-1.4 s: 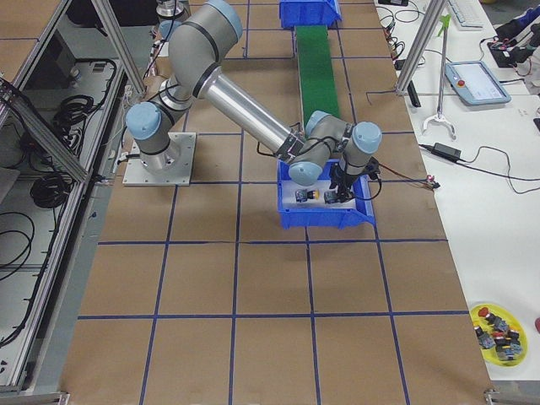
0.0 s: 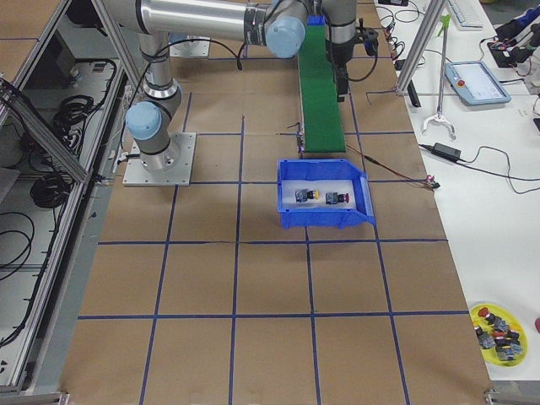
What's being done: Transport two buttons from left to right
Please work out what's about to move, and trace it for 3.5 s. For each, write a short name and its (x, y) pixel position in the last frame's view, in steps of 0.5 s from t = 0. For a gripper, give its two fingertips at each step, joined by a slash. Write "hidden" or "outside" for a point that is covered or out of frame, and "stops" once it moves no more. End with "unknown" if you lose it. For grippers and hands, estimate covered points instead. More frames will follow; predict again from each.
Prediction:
robot's right gripper: (337, 82)/(340, 101) (308, 50)/(309, 67) (285, 45)/(284, 61) (284, 50)/(282, 67) stops

